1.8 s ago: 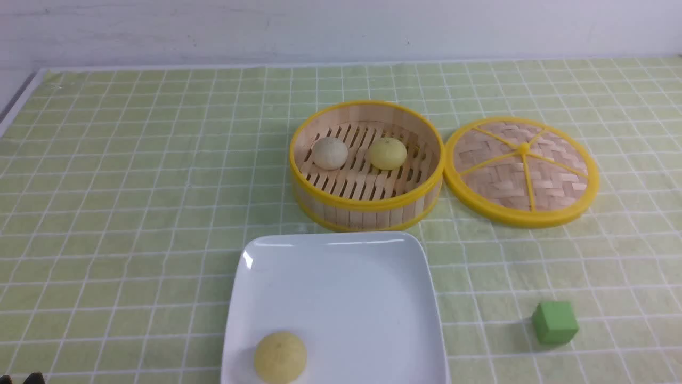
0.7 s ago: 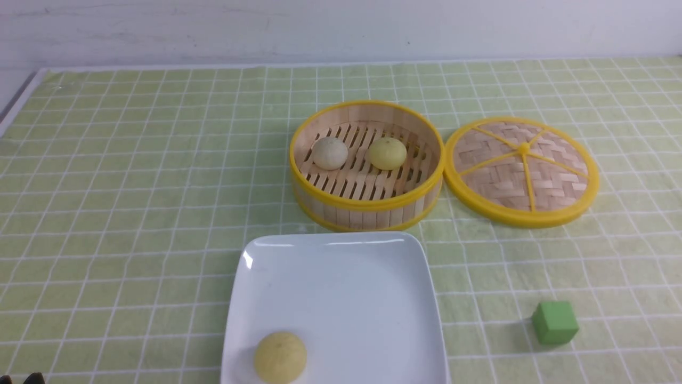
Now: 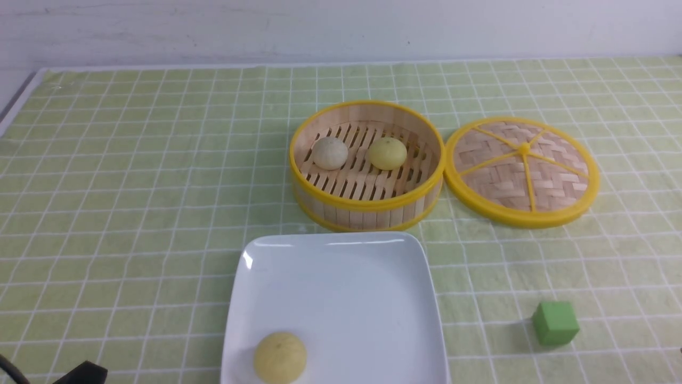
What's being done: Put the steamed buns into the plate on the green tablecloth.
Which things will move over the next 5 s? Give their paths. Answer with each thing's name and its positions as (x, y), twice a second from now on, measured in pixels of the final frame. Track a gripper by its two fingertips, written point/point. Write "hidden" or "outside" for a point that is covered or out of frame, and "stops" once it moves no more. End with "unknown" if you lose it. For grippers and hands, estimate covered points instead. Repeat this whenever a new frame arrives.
yellow steamed bun: (387, 154) (387, 154) (387, 154) (388, 154) (390, 155) (395, 188) (405, 268) (408, 314) (404, 310) stops
robot's left gripper: outside/(93, 373) (53, 325)/(56, 322) (128, 378)/(129, 378) (129, 366)/(131, 366) (128, 359)/(132, 358) (104, 366)/(111, 365) (104, 362)/(112, 361) (110, 350)/(119, 348) (173, 248)/(173, 248) (271, 158)/(290, 154) (329, 140)/(347, 139)
robot's right gripper: outside outside (545, 302)/(547, 302) (393, 166)/(400, 165) (382, 150)/(406, 141) (417, 136)/(418, 136) (396, 285)/(402, 282) (406, 275)/(438, 257) (558, 279)/(558, 279) (586, 378)/(586, 378) (550, 357)/(551, 356)

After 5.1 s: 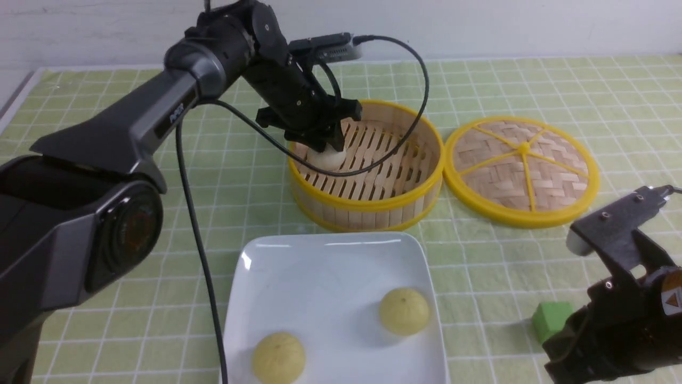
white steamed bun: (327, 154) (317, 152) (311, 86) (250, 180) (295, 284) (310, 292) stops
robot's left gripper: (325, 146)/(343, 145) (315, 148)/(319, 148) (316, 88)/(317, 88) (226, 91)/(229, 91) (297, 265)/(301, 266) (284, 255)/(322, 265) (281, 252)/(314, 261) (288, 254)/(306, 259) (276, 250)/(294, 257) (265, 255)/(284, 262) (233, 211)/(240, 213)
robot's right gripper: (549, 353)/(550, 352) (547, 347)/(548, 346) (543, 347)/(545, 346) (580, 361)/(582, 359) (680, 346)/outside outside outside outside outside outside outside

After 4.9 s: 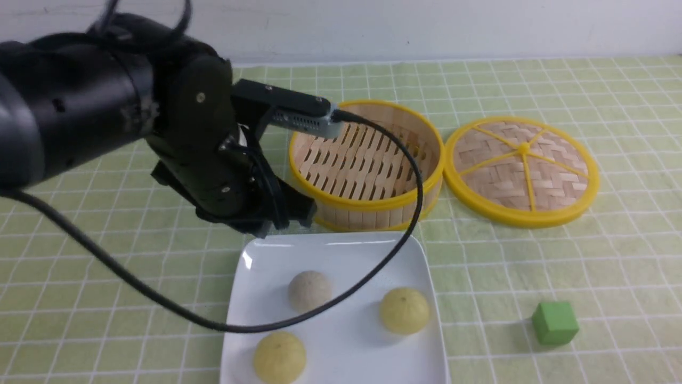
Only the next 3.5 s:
robot's left gripper: (250, 223)/(264, 227) (120, 268)/(120, 268) (121, 269)/(123, 270) (96, 297)/(98, 298) outside outside outside outside

